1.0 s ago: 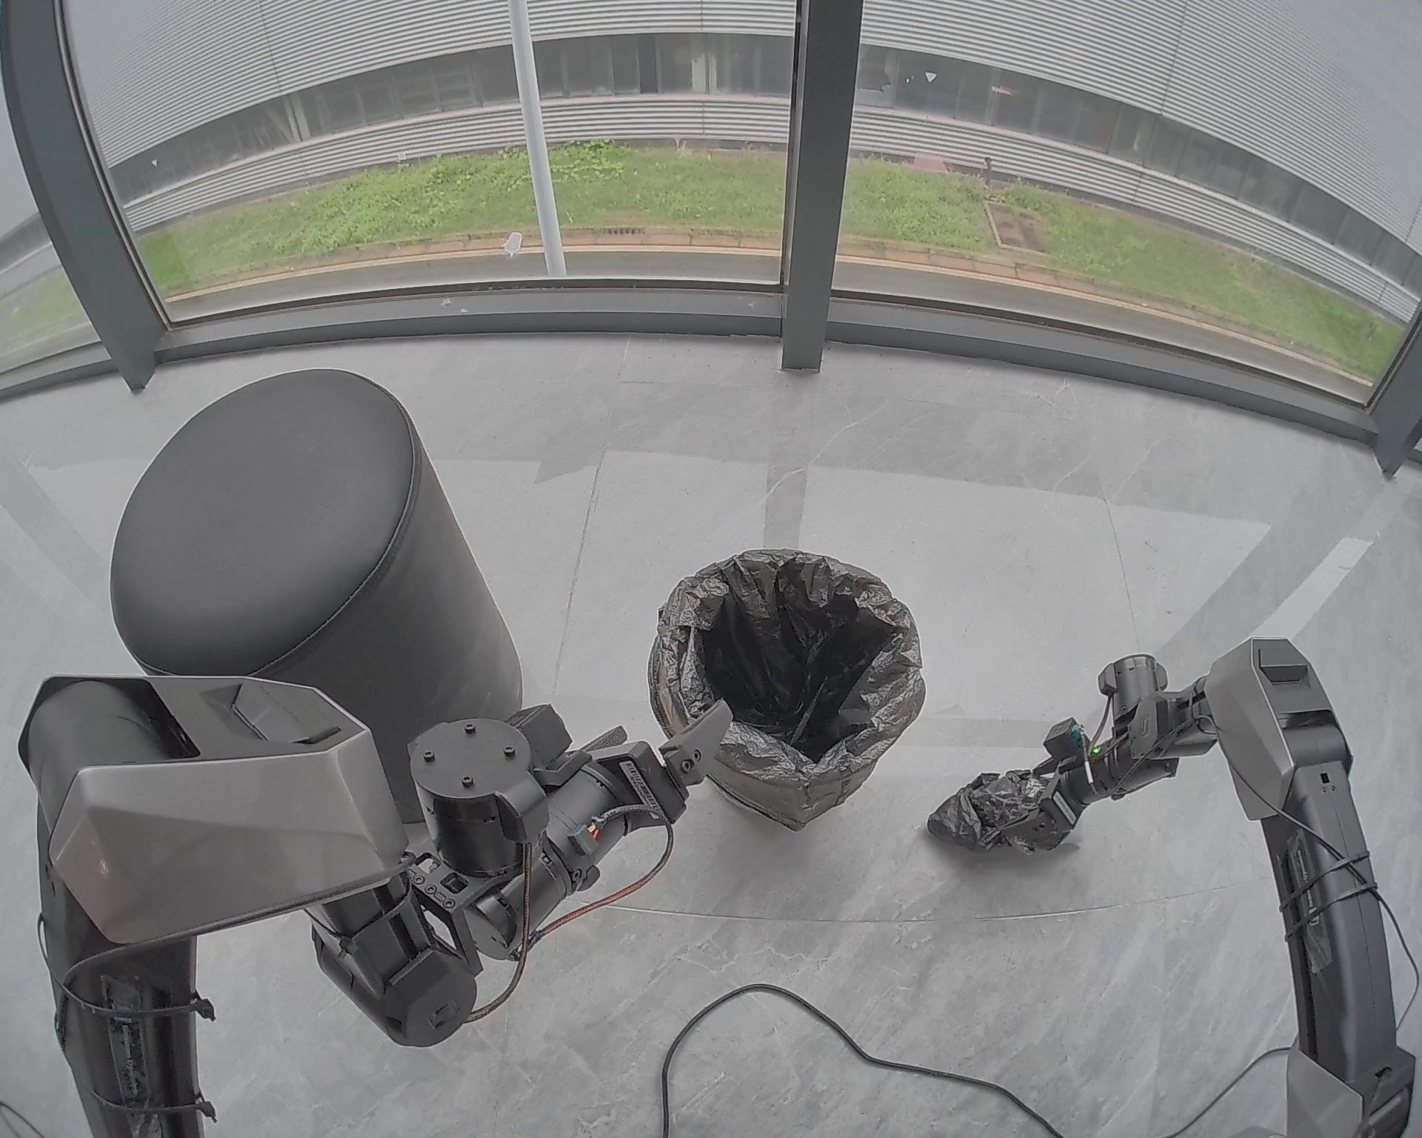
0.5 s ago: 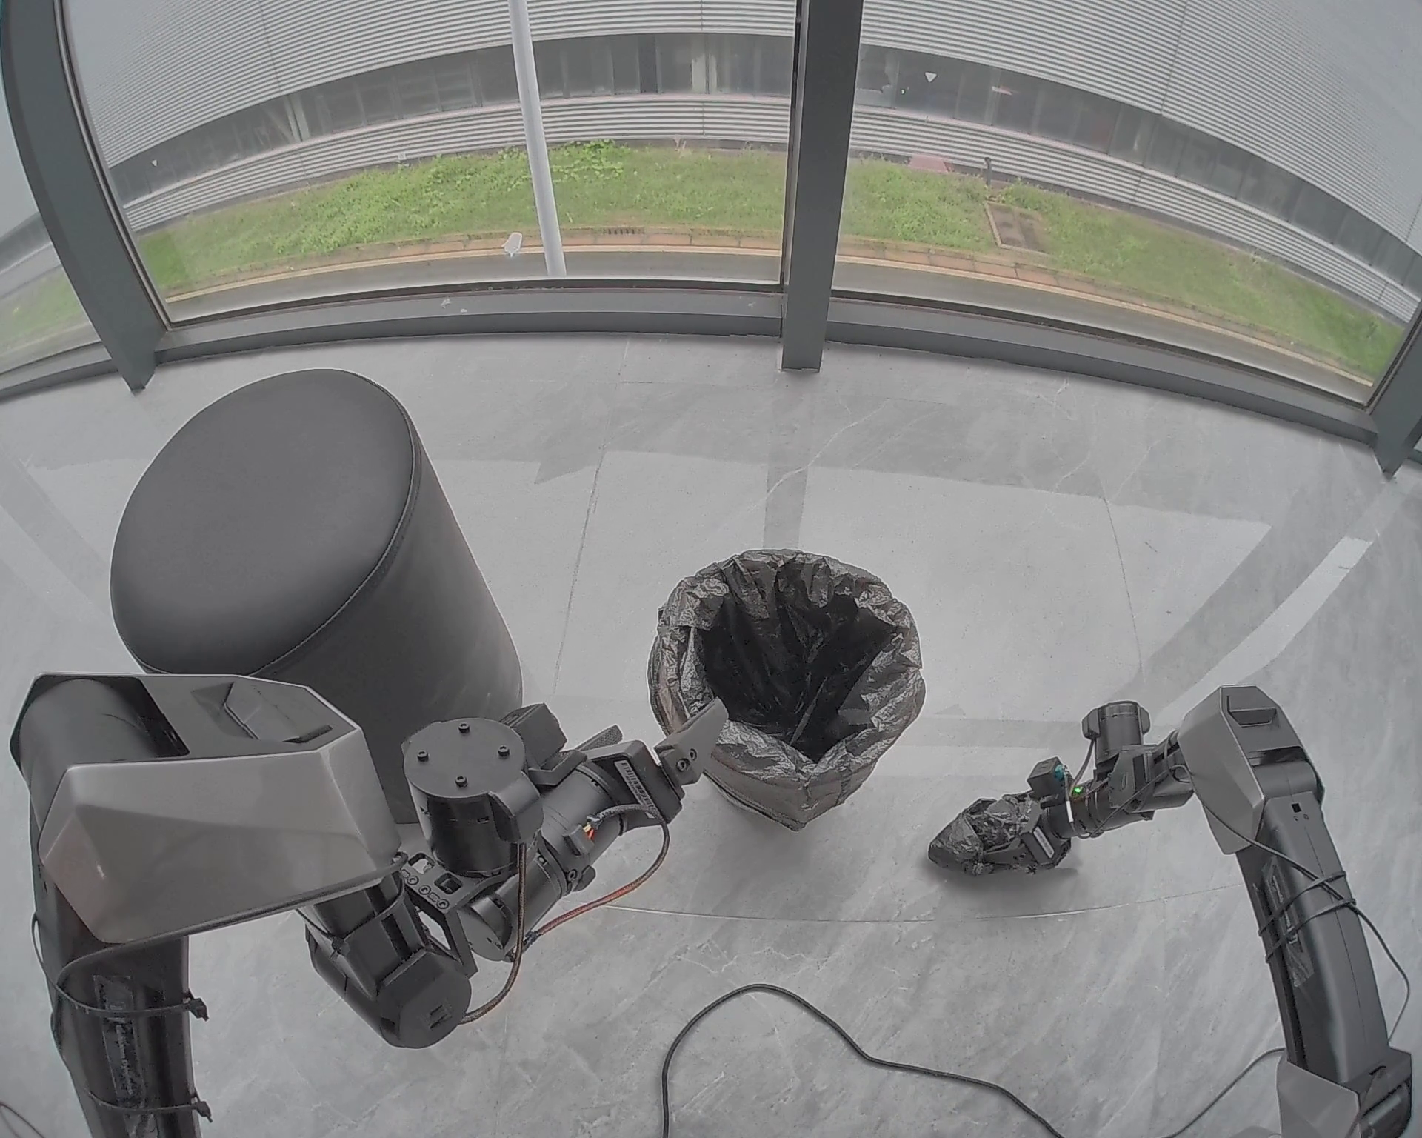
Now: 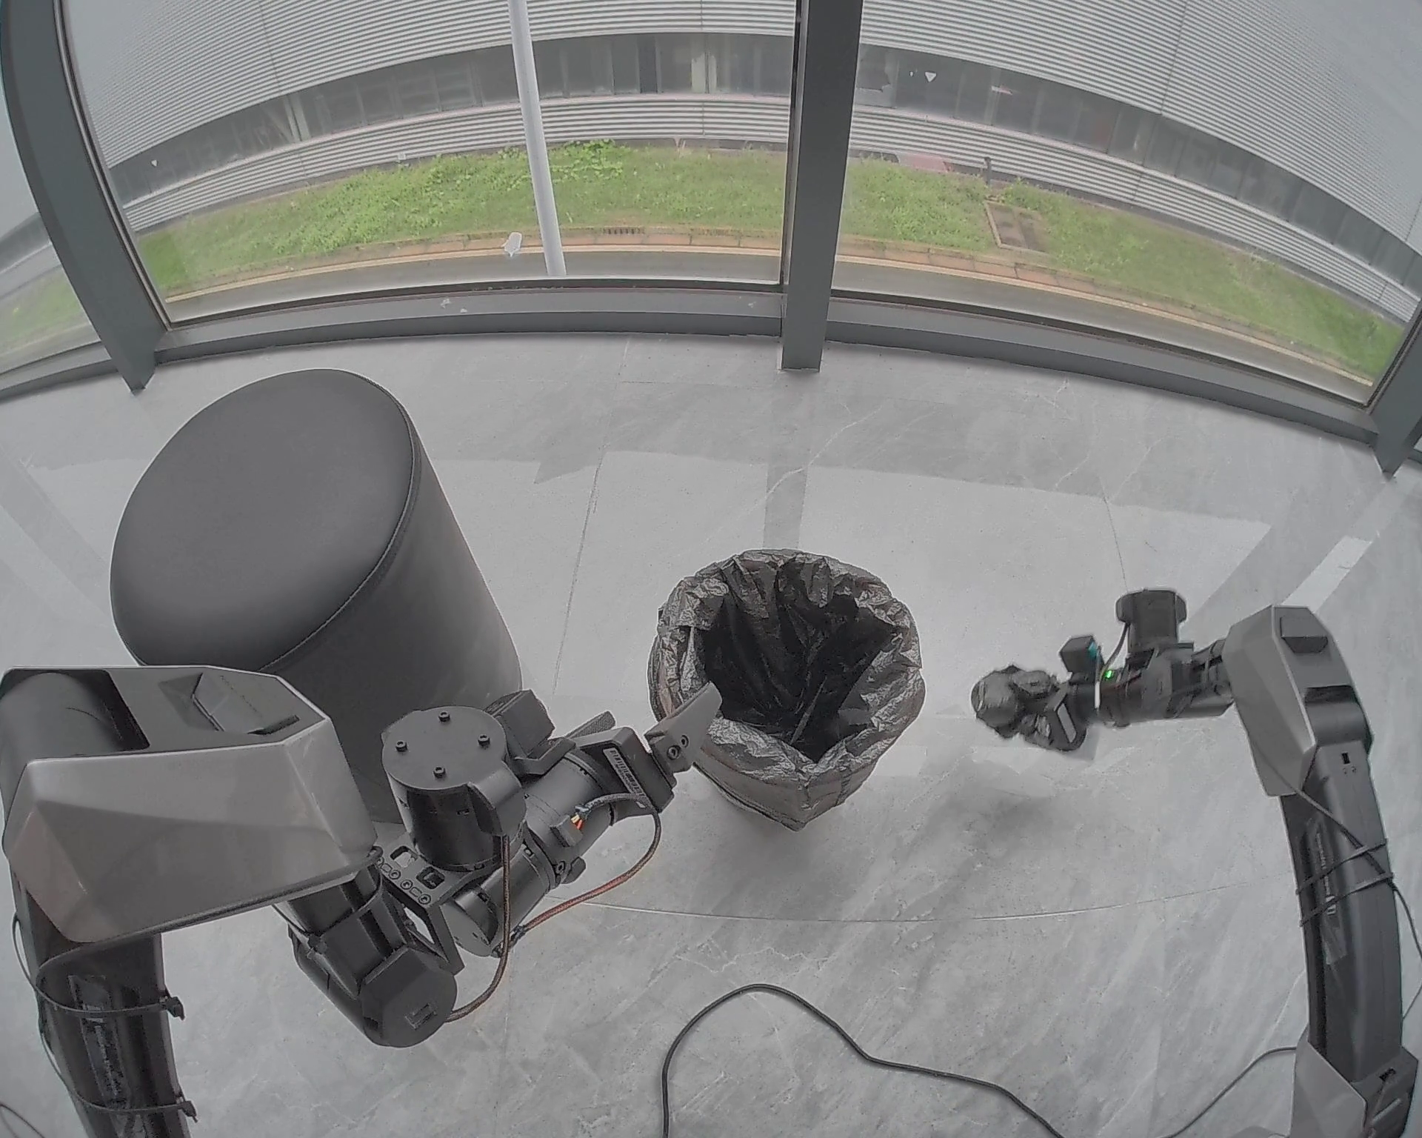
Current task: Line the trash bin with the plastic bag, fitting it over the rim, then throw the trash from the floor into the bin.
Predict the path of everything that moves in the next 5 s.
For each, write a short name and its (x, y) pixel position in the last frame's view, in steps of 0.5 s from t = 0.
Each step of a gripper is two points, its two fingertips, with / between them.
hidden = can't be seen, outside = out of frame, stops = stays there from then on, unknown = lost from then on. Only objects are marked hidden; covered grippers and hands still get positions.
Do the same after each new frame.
crumpled black plastic trash: (1024, 707) (910, 664) (797, 622) (754, 622) (755, 675) (755, 696) stops
robot's left gripper: (615, 716)/(713, 690) (598, 703)/(698, 677) (522, 663)/(617, 626) (429, 647)/(517, 605) (383, 649)/(466, 606) (338, 638)/(418, 602) (250, 657)/(318, 634) (170, 720)/(228, 714) (97, 843)/(159, 846) (53, 942)/(135, 966) (14, 960)/(93, 966)
robot's right gripper: (1031, 699)/(1035, 694) (929, 475)/(934, 470) (773, 587)/(779, 579) (761, 629)/(793, 584) (769, 630)/(823, 549) (838, 605)/(905, 534) (1175, 514)/(1248, 461) outside outside (1358, 911)/outside (1353, 928)/outside

